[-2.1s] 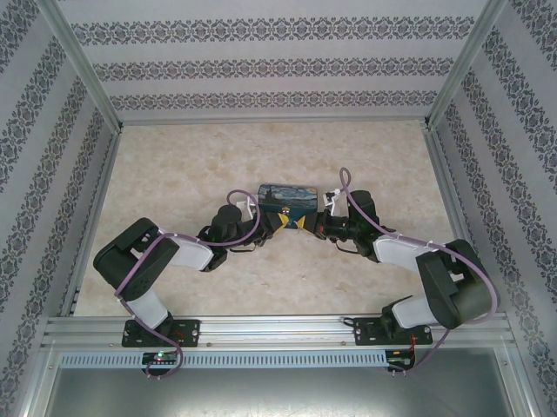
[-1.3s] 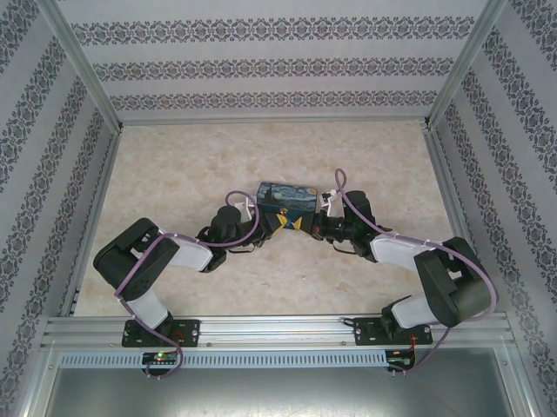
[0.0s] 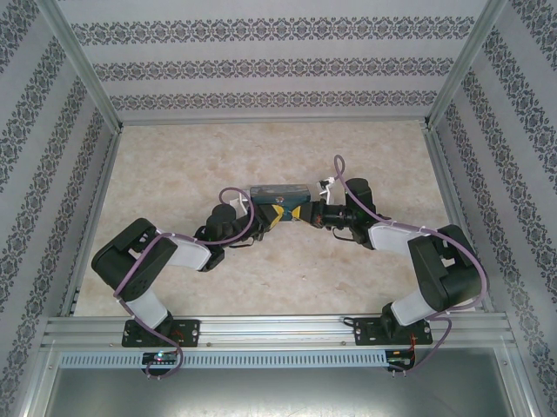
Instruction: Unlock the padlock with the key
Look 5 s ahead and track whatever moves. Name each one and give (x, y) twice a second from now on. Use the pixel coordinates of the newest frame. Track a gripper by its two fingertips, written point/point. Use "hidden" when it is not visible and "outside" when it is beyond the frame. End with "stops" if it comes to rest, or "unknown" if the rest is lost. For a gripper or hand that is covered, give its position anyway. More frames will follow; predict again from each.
small silver key: (291, 213) (291, 210) (290, 208) (289, 209) (289, 209) (289, 209) (289, 209) (289, 209) (290, 209) (289, 214) (288, 226)
robot's left gripper: (282, 212)/(282, 212) (282, 211)/(282, 211) (282, 210)/(282, 209) (281, 209)/(281, 209) (280, 210)/(280, 210) (280, 210)/(281, 210) (280, 210)/(280, 209) (280, 209)/(280, 209) (282, 209)/(282, 208) (281, 209)/(281, 208) (280, 223)/(280, 223)
robot's right gripper: (293, 213)/(293, 214) (295, 210)/(295, 210) (294, 208)/(294, 208) (291, 209)/(291, 209) (291, 210)/(291, 210) (292, 210)/(292, 210) (291, 210)/(291, 210) (291, 209)/(291, 209) (289, 207)/(289, 208) (288, 207)/(289, 208) (290, 213)/(295, 225)

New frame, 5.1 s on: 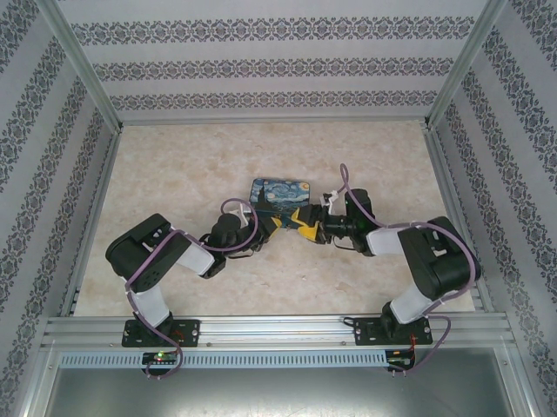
robot's left gripper: (279, 224)/(279, 224) (280, 229)/(280, 228) (284, 227)/(284, 227) (284, 228)/(284, 228) (283, 227)/(284, 227) (284, 229)/(284, 229) (283, 230)/(283, 230) (276, 242)/(281, 233) (262, 234)/(275, 221) (242, 219)/(263, 207) (238, 219)/(260, 207)
robot's right gripper: (292, 217)/(298, 229) (288, 231)/(300, 232) (292, 244)/(301, 239) (291, 236)/(297, 232) (293, 233)/(293, 232) (288, 233)/(298, 230) (290, 235)/(302, 232) (285, 229)/(298, 229) (284, 207)/(296, 208) (292, 225)/(301, 226) (289, 224)/(298, 224)

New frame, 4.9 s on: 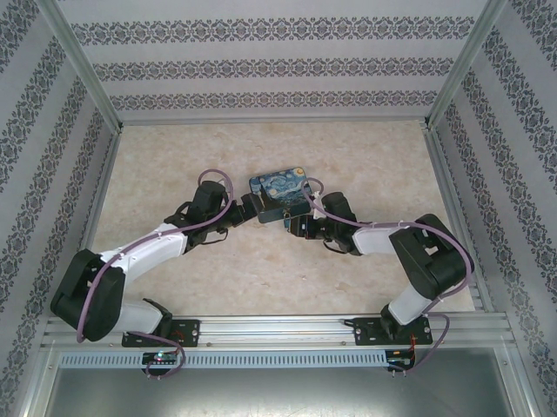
small blue padlock: (287, 222) (287, 222) (287, 222) (288, 222) (288, 223) (289, 224) (291, 223) (293, 222) (295, 220) (298, 217) (308, 212)
small silver key: (290, 231) (289, 231) (289, 231) (289, 231) (289, 232) (290, 233) (291, 233) (293, 232) (294, 230) (296, 227) (304, 222)
robot's left gripper: (238, 217)/(260, 205) (238, 221)/(260, 208) (237, 223)/(260, 210) (238, 222)/(260, 210) (236, 203)/(262, 194) (238, 205)/(268, 205) (238, 208)/(268, 208) (241, 207)/(271, 208) (244, 207)/(274, 208) (247, 206)/(276, 207) (249, 206)/(278, 207)
robot's right gripper: (290, 225)/(299, 225) (287, 223)/(295, 223) (286, 222)/(293, 222) (288, 222)/(289, 222) (290, 222)/(290, 222) (292, 225)/(293, 225) (293, 225)/(294, 225) (296, 222)/(297, 222) (300, 219)/(301, 219) (304, 214)/(305, 214) (314, 209)/(315, 209)

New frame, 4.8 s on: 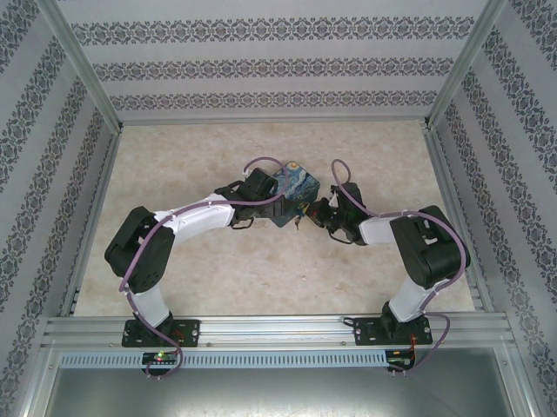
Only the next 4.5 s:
small blue padlock: (299, 215) (320, 208) (300, 234) (290, 248) (287, 254) stops
small silver key: (298, 226) (312, 216) (296, 243) (287, 258) (281, 265) stops
robot's left gripper: (249, 206)/(278, 207) (249, 206)/(278, 206) (247, 207)/(277, 208) (235, 200)/(267, 200) (229, 204)/(261, 204) (208, 200)/(241, 199) (165, 194)/(200, 192) (141, 199)/(173, 191) (158, 202)/(189, 199) (163, 197)/(192, 196)
robot's right gripper: (306, 211)/(307, 211) (325, 208)/(326, 208) (313, 227)/(313, 227) (272, 264)/(272, 264) (289, 247)/(302, 255) (337, 211)/(356, 226) (371, 197)/(401, 209) (377, 190)/(408, 200) (366, 197)/(396, 200) (364, 186)/(393, 188)

